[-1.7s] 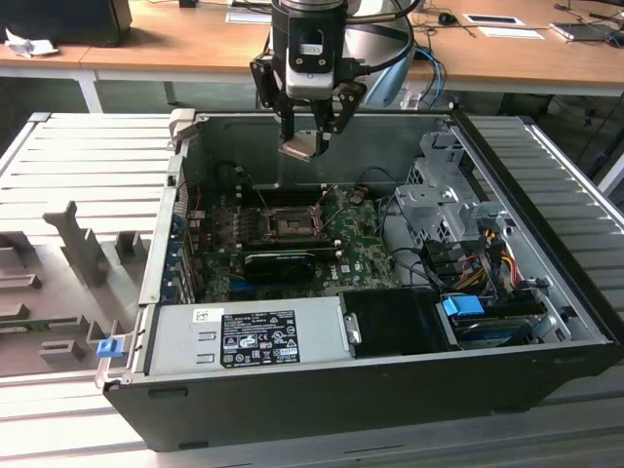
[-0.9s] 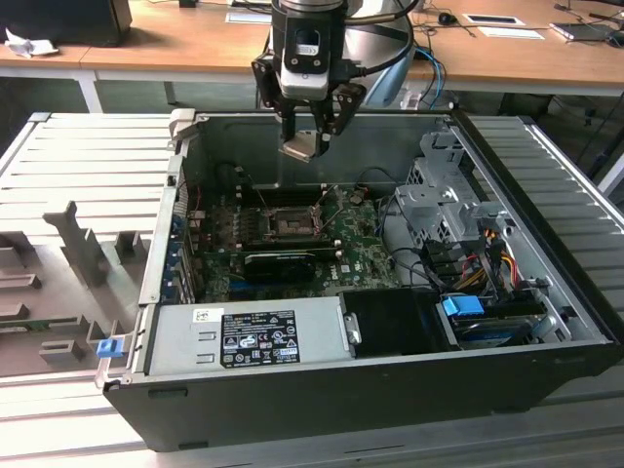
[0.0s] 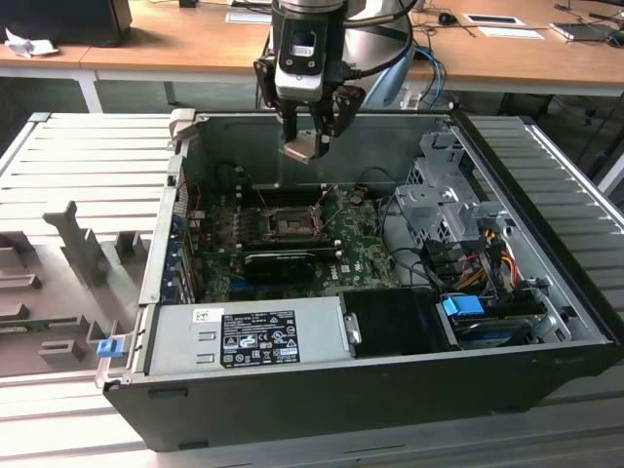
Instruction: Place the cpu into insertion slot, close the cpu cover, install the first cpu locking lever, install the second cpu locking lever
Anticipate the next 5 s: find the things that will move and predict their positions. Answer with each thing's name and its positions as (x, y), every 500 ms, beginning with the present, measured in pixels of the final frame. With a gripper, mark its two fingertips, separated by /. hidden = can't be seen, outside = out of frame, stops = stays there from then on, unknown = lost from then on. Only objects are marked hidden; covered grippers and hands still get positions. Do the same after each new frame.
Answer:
gripper: (319, 162)/(292, 149) (319, 164)/(292, 151) (319, 164)/(292, 151) (319, 165)/(293, 151) (319, 166)/(295, 151) (319, 167)/(296, 151) (319, 168)/(297, 152) (319, 170)/(297, 153) (319, 172)/(297, 155) stops

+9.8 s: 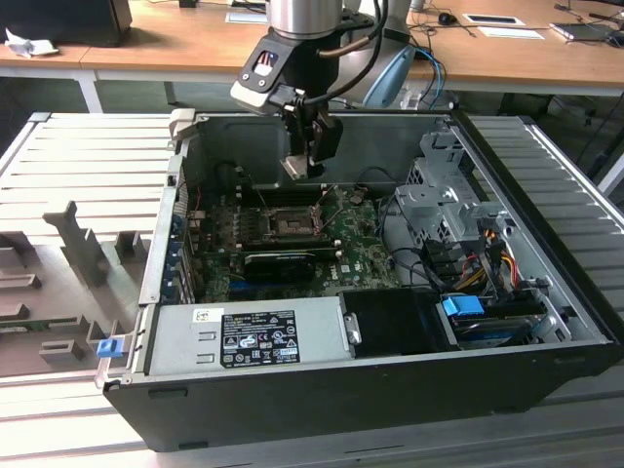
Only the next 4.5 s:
silver CPU chip: (301, 165) (302, 167) (302, 168) (301, 170) (300, 171) (300, 172) (300, 173) (297, 176) (294, 180) (294, 183)
gripper: (313, 183)/(299, 164) (312, 186)/(301, 166) (312, 188)/(302, 167) (311, 189)/(301, 169) (310, 190)/(301, 170) (310, 191)/(302, 170) (309, 193)/(302, 172) (303, 196)/(297, 175) (301, 200)/(297, 179) (301, 202)/(297, 181)

